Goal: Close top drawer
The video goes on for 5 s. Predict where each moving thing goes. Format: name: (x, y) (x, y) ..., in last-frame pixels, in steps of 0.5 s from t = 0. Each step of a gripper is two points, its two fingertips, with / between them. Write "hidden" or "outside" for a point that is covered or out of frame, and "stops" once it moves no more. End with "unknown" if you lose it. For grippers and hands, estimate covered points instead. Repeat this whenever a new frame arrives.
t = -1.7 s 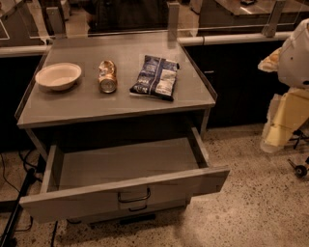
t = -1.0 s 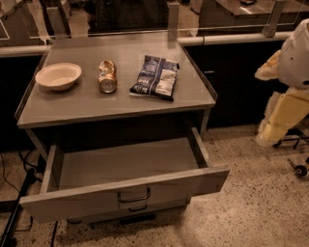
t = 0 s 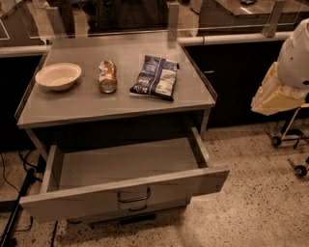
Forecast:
robot gripper with yellow fingers: (253, 103)/(254, 110) (253, 108)/(255, 114) (254, 112)/(255, 118) (250, 126)/(251, 132) (245, 141)/(247, 147) (241, 152)/(243, 158) (237, 157)/(239, 163) (233, 159)/(235, 165) (230, 162)/(232, 167) (230, 167)/(233, 172) (236, 171)/(239, 177)

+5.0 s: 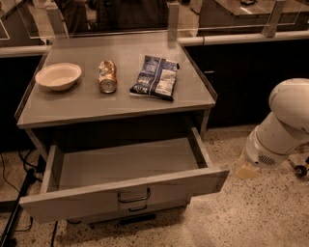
grey drawer with metal handle: (127, 169) (127, 169) (127, 169) (127, 168) (127, 167) (126, 164) (126, 160) (126, 157) stops
robot gripper with yellow fingers: (236, 171)/(239, 177) (233, 177)/(236, 182) (231, 182)/(234, 187) (226, 178)/(229, 184) (224, 179)/(226, 184) (221, 175)/(224, 180) (217, 165)/(220, 170) (216, 157)/(219, 162) (218, 159)/(220, 163) (219, 160)/(222, 165) (222, 168)/(225, 173)

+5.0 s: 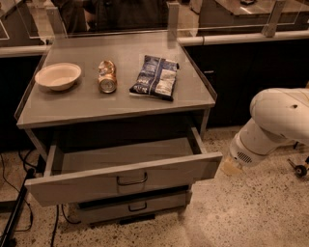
grey drawer with metal handle: (126, 157) (126, 157) (126, 157) (126, 157) (126, 157) (125, 154) (125, 149) (124, 145) (124, 142) (123, 140) (123, 137)
robot gripper with yellow fingers: (222, 168)/(225, 173) (218, 169)/(221, 174) (212, 174)/(215, 178) (206, 177)/(210, 182) (204, 171)/(207, 176) (200, 163)/(204, 167) (199, 154)/(202, 159) (198, 150)/(202, 155) (199, 146)/(202, 151) (201, 142)/(204, 146) (203, 137)/(207, 142)

